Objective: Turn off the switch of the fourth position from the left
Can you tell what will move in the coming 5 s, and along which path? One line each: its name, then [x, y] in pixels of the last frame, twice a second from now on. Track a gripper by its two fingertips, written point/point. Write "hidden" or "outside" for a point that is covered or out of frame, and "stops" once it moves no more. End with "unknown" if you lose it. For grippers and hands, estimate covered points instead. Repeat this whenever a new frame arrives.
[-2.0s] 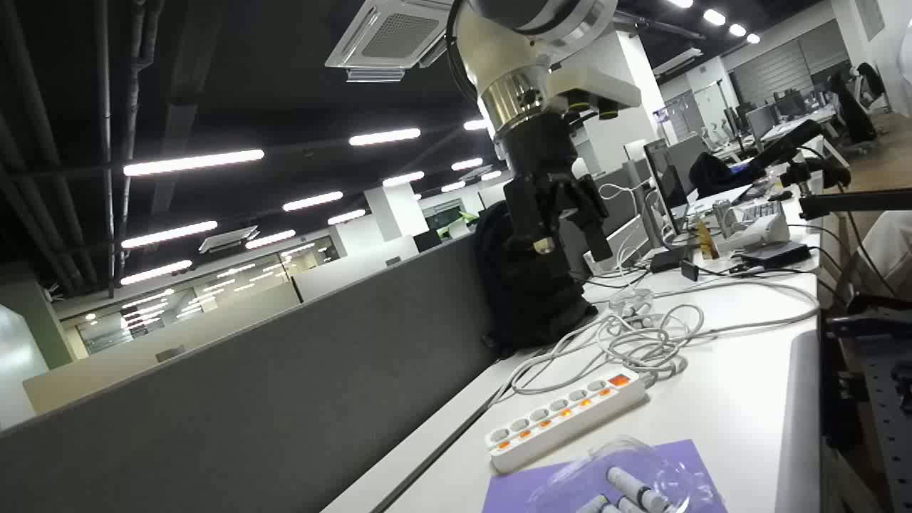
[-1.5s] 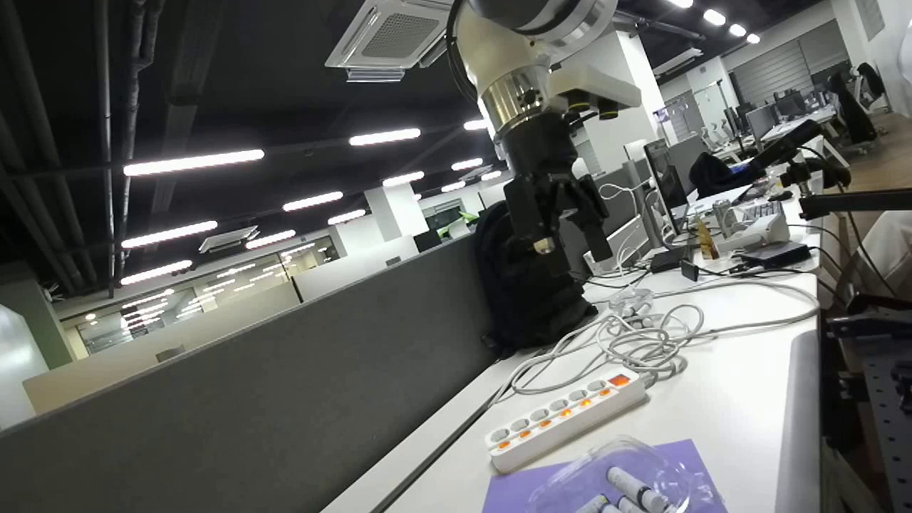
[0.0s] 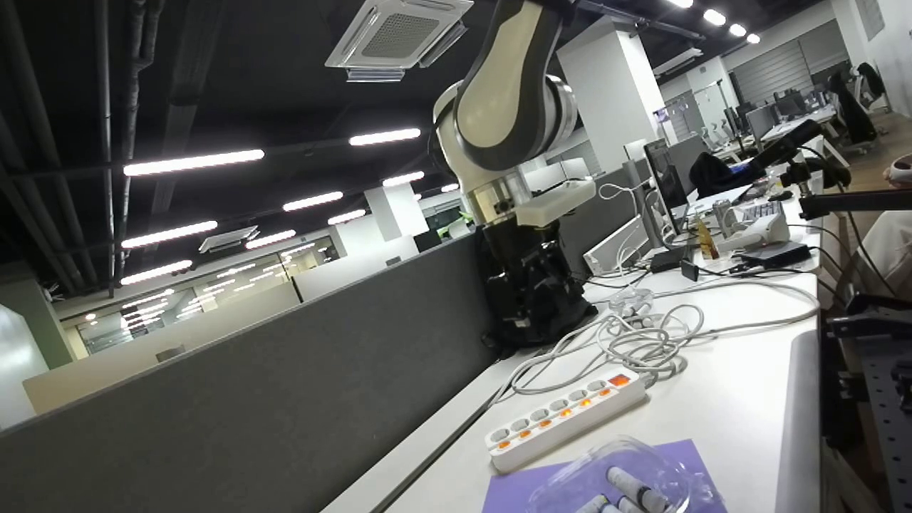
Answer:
gripper: [564, 310]/[535, 337] [533, 341]/[519, 352] [518, 356]/[516, 357] [528, 358]/[528, 359] [555, 374]/[555, 374] [572, 391]/[572, 391] [567, 399]/[566, 399] [561, 402]/[560, 402] [563, 409]/[562, 409] stops

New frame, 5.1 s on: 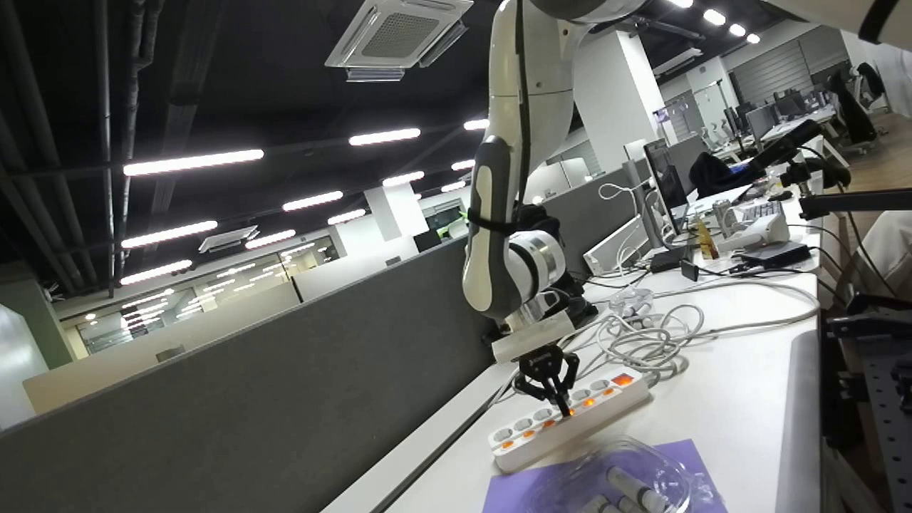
gripper: [566, 411]/[566, 412] [567, 412]/[567, 412] [571, 411]/[571, 412] [569, 410]/[569, 410] [574, 409]/[573, 409] [585, 406]/[584, 406] [594, 389]/[594, 389] [595, 390]/[595, 391] [590, 409]/[589, 409] [589, 403]/[588, 403] [591, 401]/[590, 401]

